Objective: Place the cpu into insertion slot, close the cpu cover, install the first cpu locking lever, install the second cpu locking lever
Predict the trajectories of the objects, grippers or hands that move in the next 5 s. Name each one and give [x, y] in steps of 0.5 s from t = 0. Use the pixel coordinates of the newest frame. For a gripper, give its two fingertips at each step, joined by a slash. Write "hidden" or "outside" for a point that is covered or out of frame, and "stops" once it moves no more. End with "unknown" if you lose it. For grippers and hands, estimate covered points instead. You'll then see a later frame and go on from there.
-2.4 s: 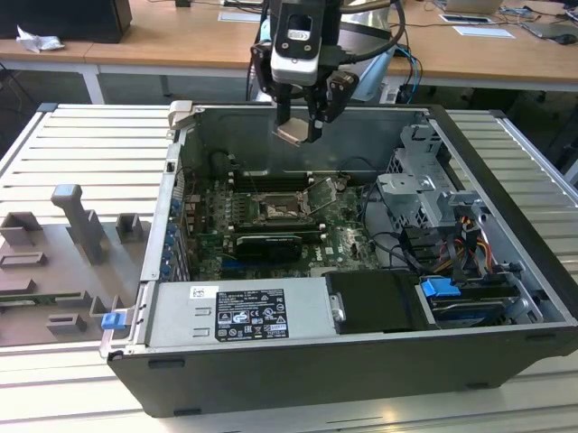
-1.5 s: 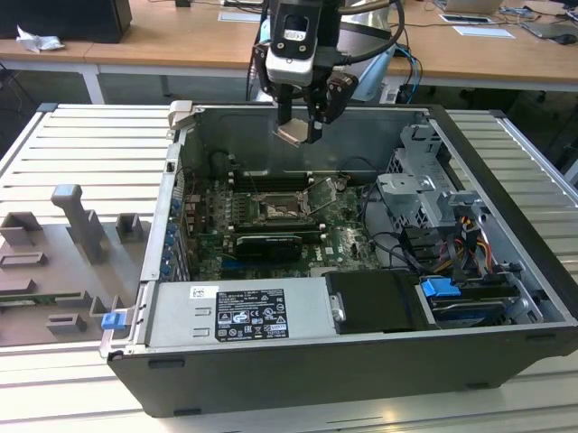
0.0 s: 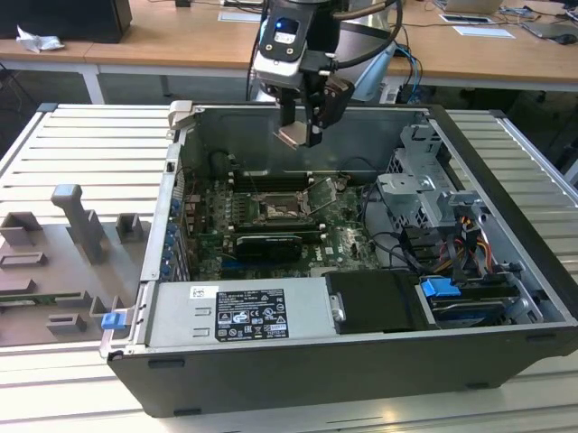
silver CPU chip: [295, 134] [296, 136] [296, 137] [296, 138] [297, 140] [297, 141] [298, 143] [298, 144] stops
gripper: [311, 147]/[289, 131] [311, 148]/[290, 132] [310, 150]/[291, 133] [310, 151]/[292, 133] [309, 153]/[294, 135] [309, 155]/[295, 136] [308, 157]/[297, 137] [307, 158]/[298, 139] [307, 160]/[299, 140] stops

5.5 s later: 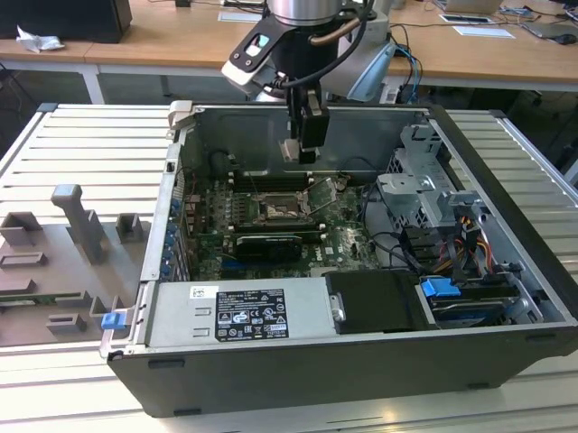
silver CPU chip: [298, 150] [297, 154] [297, 157] [297, 159] [297, 160] [297, 161] [297, 162] [297, 163] [296, 165] [296, 168] [296, 171]
gripper: [306, 165]/[299, 145] [305, 167]/[299, 147] [305, 172]/[299, 152] [304, 173]/[298, 153] [304, 174]/[298, 154] [304, 175]/[298, 155] [304, 176]/[298, 156] [304, 177]/[298, 157] [304, 179]/[298, 159] stops

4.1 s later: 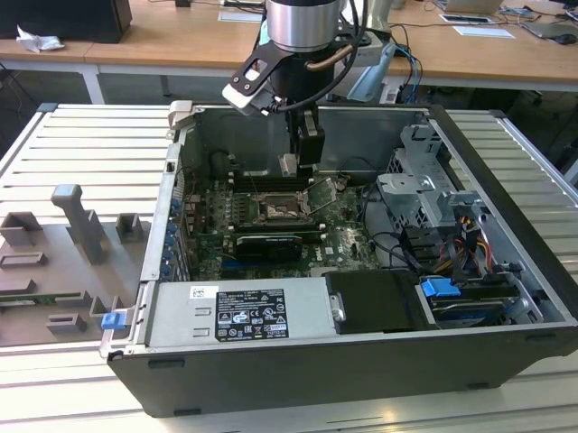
silver CPU chip: [296, 165] [296, 168] [295, 172] [295, 177] [295, 179] [295, 180] [295, 180] [295, 182] stops
gripper: [304, 179]/[298, 159] [304, 180]/[298, 160] [303, 184]/[297, 164] [301, 192]/[297, 172] [301, 193]/[297, 173] [301, 194]/[297, 173] [301, 194]/[297, 174] [301, 195]/[297, 174] [301, 197]/[297, 176] stops

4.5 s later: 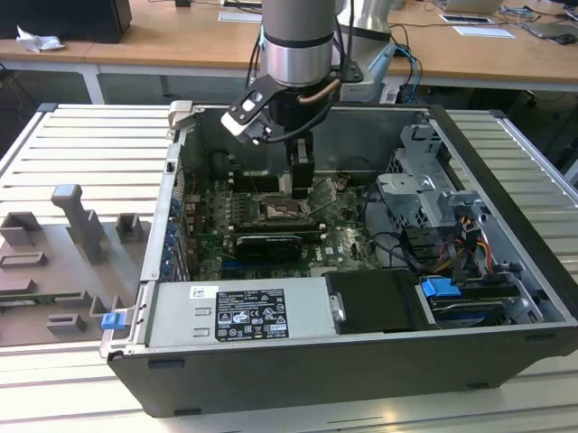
gripper: [300, 199]/[297, 179] [299, 200]/[297, 180] [298, 201]/[296, 181] [297, 201]/[295, 181] [296, 202]/[294, 182] [295, 203]/[293, 183] [294, 204]/[292, 184] stops

